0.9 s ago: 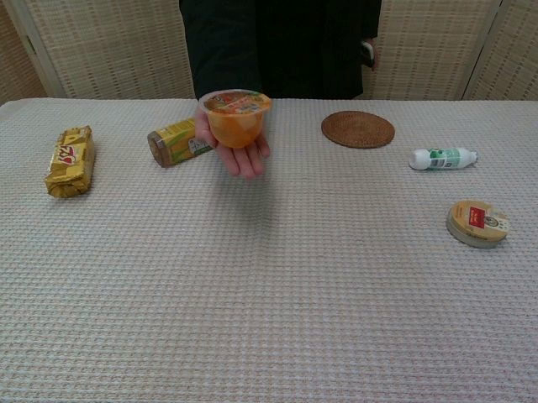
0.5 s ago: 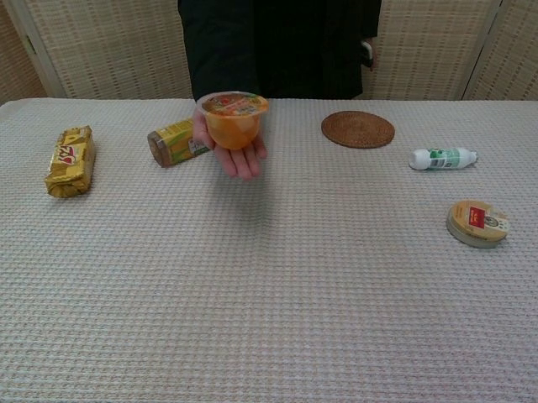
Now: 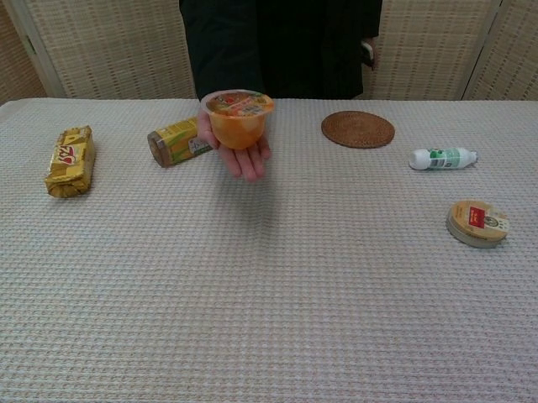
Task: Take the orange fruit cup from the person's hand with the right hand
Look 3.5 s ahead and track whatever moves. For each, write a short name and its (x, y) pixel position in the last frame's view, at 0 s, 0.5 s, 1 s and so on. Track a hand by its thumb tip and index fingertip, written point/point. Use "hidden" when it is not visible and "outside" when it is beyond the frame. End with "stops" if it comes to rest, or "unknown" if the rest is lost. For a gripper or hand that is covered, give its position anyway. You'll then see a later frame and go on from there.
orange fruit cup: (237, 118) (245, 118) (245, 121) (244, 123) (251, 100) (351, 115) (382, 157) (369, 174)
right robot hand: outside (413, 171)/(346, 75) (304, 161)/(248, 83) (239, 153)/(191, 89) (242, 123)/(211, 84) (341, 136)/(312, 103) (374, 180)/(341, 138) (408, 166)/(370, 105)
person's outstretched hand (left in image): (215, 147)/(236, 175) (221, 149)/(245, 175) (213, 152)/(246, 180) (209, 154)/(245, 181) (209, 152)/(247, 177) (207, 148)/(244, 173) (208, 147)/(246, 171) (206, 141)/(244, 167)

